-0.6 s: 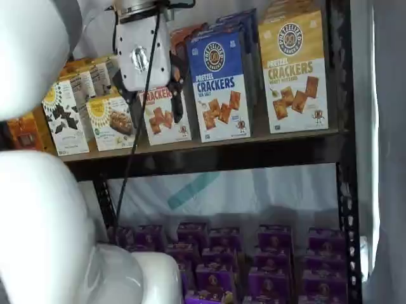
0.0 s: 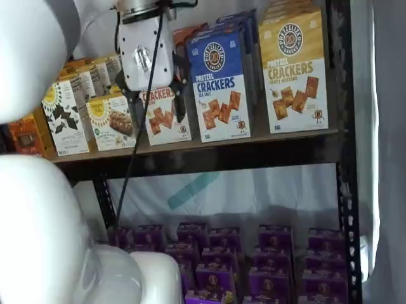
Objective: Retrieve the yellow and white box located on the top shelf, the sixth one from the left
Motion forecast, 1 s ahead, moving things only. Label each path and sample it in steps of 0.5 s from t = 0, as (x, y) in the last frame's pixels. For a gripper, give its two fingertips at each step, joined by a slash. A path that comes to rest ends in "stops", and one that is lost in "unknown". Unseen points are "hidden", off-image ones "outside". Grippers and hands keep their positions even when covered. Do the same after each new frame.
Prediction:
gripper: (142, 122)/(179, 119) (177, 111)/(214, 104) (209, 91)/(247, 84)

